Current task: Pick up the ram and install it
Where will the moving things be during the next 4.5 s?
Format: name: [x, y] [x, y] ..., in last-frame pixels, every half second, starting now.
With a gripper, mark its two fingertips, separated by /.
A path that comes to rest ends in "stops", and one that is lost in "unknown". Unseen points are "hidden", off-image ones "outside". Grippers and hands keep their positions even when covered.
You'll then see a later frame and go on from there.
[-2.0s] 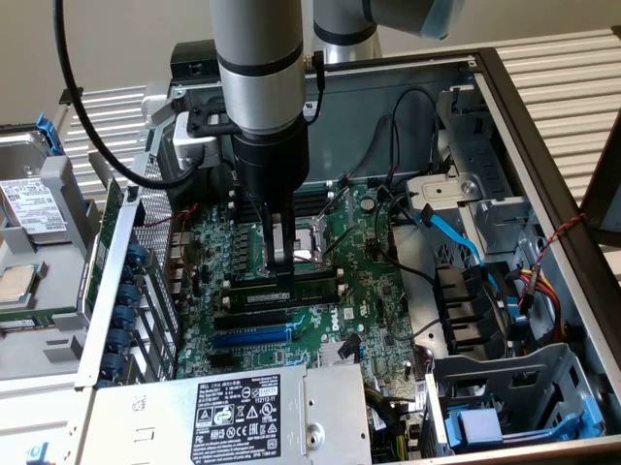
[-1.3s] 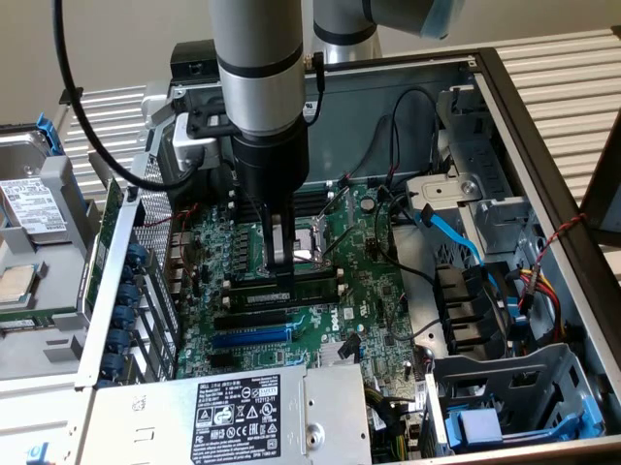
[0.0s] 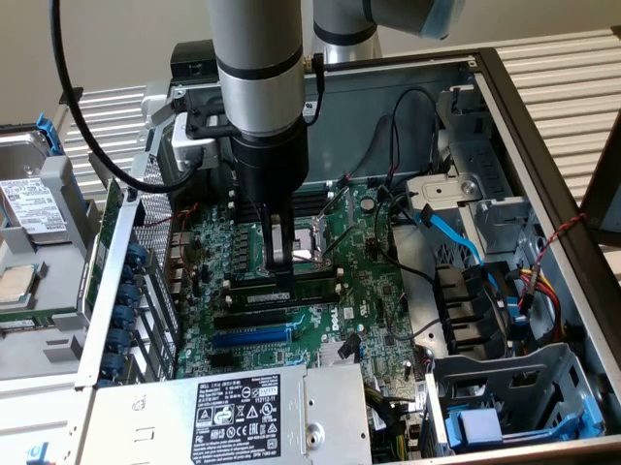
black robot gripper: [284, 286]/[283, 280] [284, 276]/[283, 270] [283, 270]/[282, 264] stops

